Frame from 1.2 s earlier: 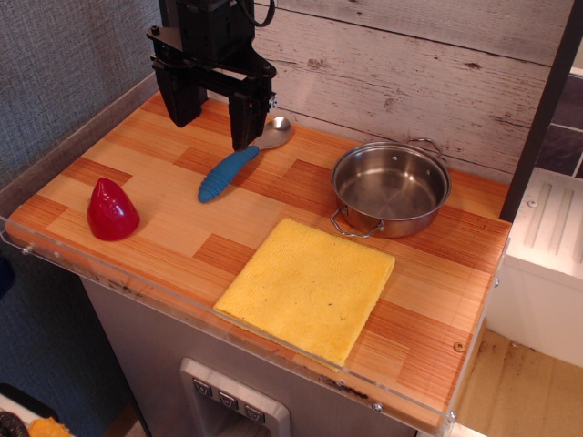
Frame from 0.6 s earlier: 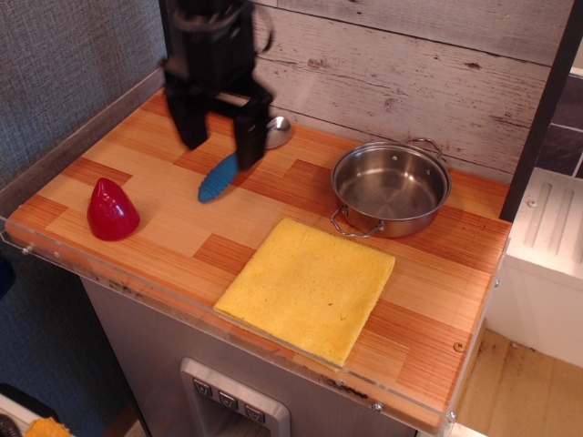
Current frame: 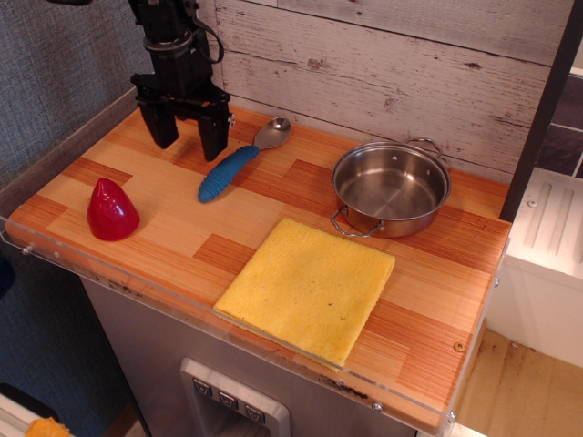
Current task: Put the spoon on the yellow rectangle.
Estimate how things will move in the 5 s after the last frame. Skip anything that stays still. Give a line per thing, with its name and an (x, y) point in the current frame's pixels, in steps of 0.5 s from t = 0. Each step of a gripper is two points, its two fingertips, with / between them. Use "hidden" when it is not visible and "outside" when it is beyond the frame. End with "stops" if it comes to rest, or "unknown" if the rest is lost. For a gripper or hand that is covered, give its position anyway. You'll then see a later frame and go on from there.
spoon with blue handle: (243, 158) (243, 158) (243, 158) (243, 158) (240, 159) (243, 189) (252, 239) (274, 269) (292, 278) (292, 272) (292, 269)
black robot gripper: (167, 146)/(211, 159) (188, 146)/(234, 158) (192, 150)/(240, 163) (201, 161)/(242, 174) (211, 171)/(240, 183) (219, 202)/(243, 214) (226, 253)/(252, 265) (247, 285)/(274, 299) (252, 275)/(287, 292) (223, 222)/(273, 240) (206, 189)/(264, 208)

